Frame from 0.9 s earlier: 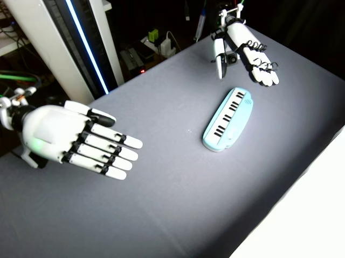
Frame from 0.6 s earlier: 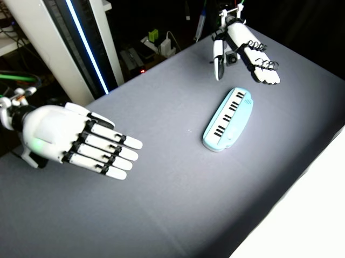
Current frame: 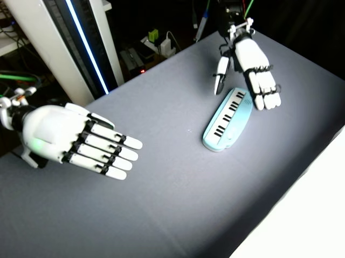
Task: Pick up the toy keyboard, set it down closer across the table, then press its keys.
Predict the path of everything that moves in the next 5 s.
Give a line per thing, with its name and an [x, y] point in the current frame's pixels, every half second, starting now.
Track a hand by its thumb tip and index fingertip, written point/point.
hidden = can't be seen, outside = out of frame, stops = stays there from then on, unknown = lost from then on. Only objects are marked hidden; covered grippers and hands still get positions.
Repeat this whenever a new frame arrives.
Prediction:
light blue toy keyboard: [229, 119] [229, 119] [231, 120] [220, 116] [193, 128] [169, 149] [163, 156] stops
left robot hand: [114, 128]/[142, 145] [113, 130]/[140, 148] [112, 130]/[139, 149] [113, 125]/[139, 145] [111, 115]/[137, 133] [110, 104]/[137, 121] [111, 102]/[138, 117] [117, 112]/[147, 127] [138, 123]/[169, 137] [141, 124]/[172, 143] [135, 128]/[164, 152]
right robot hand: [216, 95]/[260, 109] [211, 109]/[249, 133] [215, 112]/[249, 135] [206, 107]/[235, 131] [182, 115]/[202, 145] [162, 132]/[171, 168] [148, 130]/[161, 170] [186, 96]/[222, 121] [206, 77]/[251, 90] [217, 77]/[257, 83] [223, 78]/[259, 81]

